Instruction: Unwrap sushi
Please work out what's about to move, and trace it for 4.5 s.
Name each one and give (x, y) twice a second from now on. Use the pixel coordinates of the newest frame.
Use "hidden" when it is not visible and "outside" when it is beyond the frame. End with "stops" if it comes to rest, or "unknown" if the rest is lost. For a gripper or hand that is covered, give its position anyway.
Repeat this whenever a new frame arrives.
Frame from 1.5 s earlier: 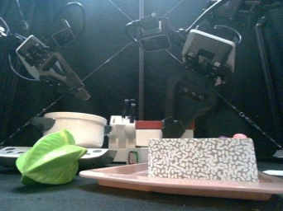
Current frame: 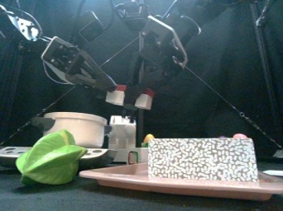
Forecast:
red and white toy sushi: (130, 97) (130, 98) (130, 98) (130, 99) (130, 100) (130, 100) (130, 98) (129, 97) (126, 96) (120, 96)
dark green seaweed wrap: (131, 98) (131, 99) (132, 99) (134, 100) (139, 102) (139, 102) (138, 100) (137, 99) (140, 102) (146, 107)
robot's left gripper: (107, 80) (112, 83) (112, 83) (112, 82) (112, 82) (112, 82) (112, 83) (111, 79) (109, 80) (100, 78)
robot's right gripper: (137, 88) (138, 89) (138, 89) (140, 91) (150, 91) (141, 84) (143, 86) (143, 88) (145, 89) (157, 92)

